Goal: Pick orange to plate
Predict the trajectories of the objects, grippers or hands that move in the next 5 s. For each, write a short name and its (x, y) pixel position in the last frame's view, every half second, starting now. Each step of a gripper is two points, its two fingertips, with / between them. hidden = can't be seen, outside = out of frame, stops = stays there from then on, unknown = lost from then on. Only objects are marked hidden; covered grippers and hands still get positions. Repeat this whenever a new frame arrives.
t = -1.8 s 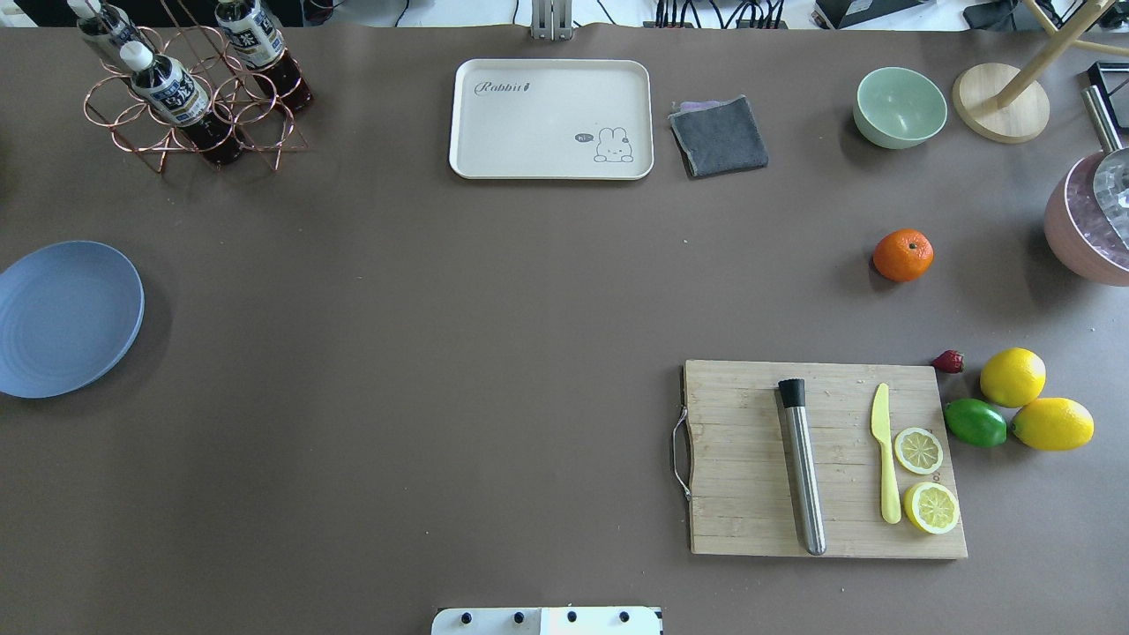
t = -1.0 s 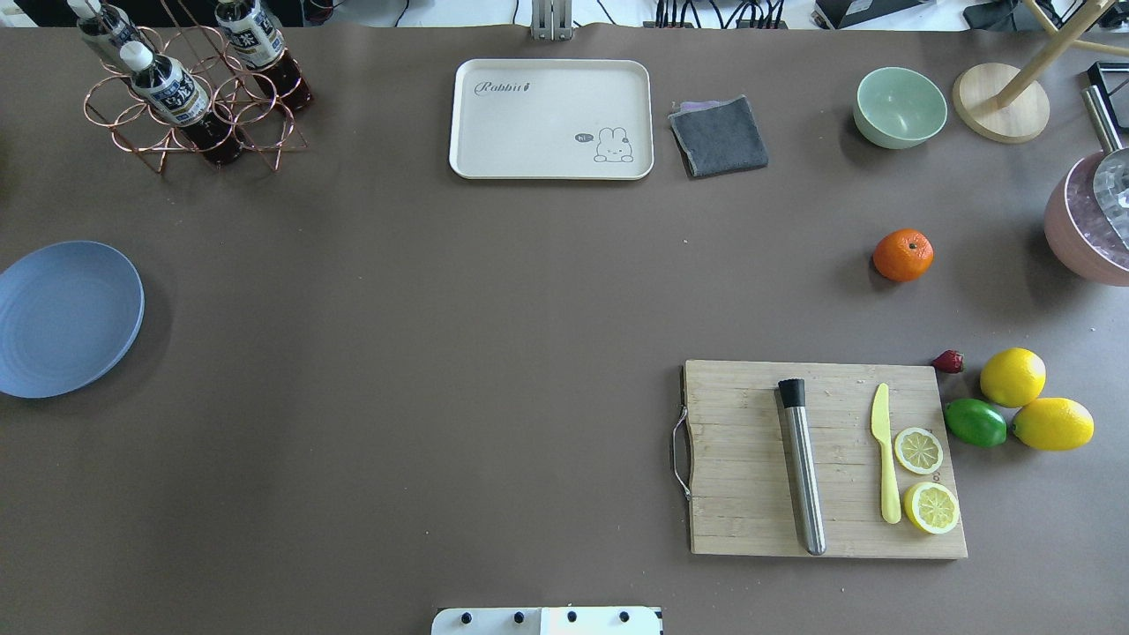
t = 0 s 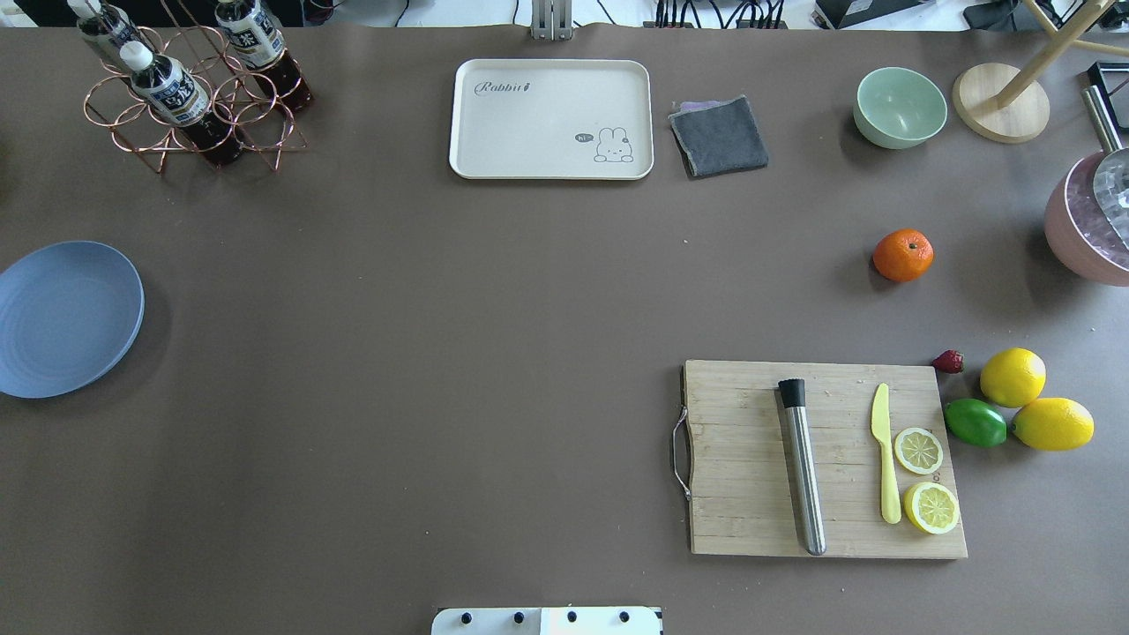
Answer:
blue plate: (60, 319) (60, 319) (60, 319) (60, 319) (60, 319) (60, 319) (60, 319) (60, 319) (60, 319) (65, 320) (131, 293)
robot's left gripper: outside outside outside outside outside outside outside outside outside/(18, 315) outside/(21, 325) (43, 296)/(47, 296)

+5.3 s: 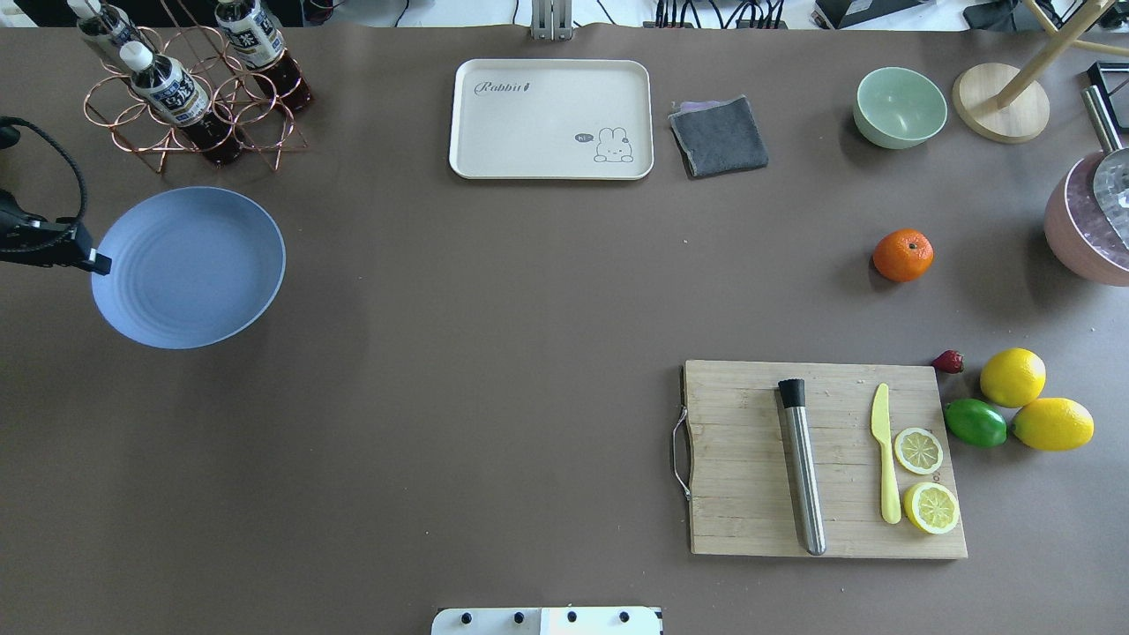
blue plate: (189, 266) (411, 301) (538, 355) (565, 372) (551, 362) stops
orange: (903, 256) (903, 256) (903, 256) (903, 256) (903, 256) (903, 256) (888, 252) (796, 240) (618, 312) (545, 360) (547, 366)
robot's left gripper: (112, 274)/(115, 274) (330, 315)/(333, 314) (488, 392)/(491, 391) (489, 382)/(492, 381) (474, 380)/(478, 378) (451, 388)/(497, 373) (449, 388)/(496, 372) (408, 349)/(454, 334) (306, 306)/(353, 296) (287, 295)/(335, 286) (286, 293)/(334, 283)
robot's right gripper: outside (1098, 274)/outside (996, 246)/(1051, 229) (929, 241)/(985, 228) (906, 257)/(962, 243) (897, 260)/(953, 244) (885, 253)/(932, 239) (783, 232)/(832, 229) (588, 313)/(643, 319) (529, 355)/(583, 361) (529, 363)/(581, 368)

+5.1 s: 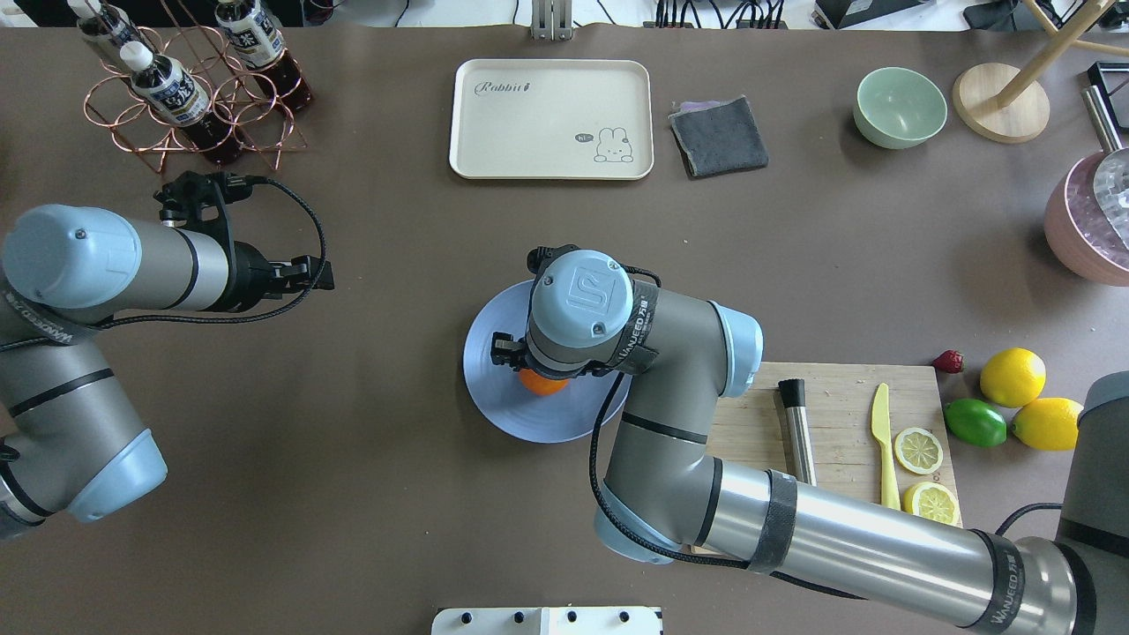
robot's left gripper: (286, 293)/(334, 283) (280, 294)/(328, 284) (140, 266)/(188, 261) outside outside outside outside outside outside outside outside
robot's right gripper: (530, 365)/(582, 370) (540, 336)/(608, 345) (740, 231)/(811, 241) (1010, 228)/(1083, 220) outside outside outside outside outside outside outside

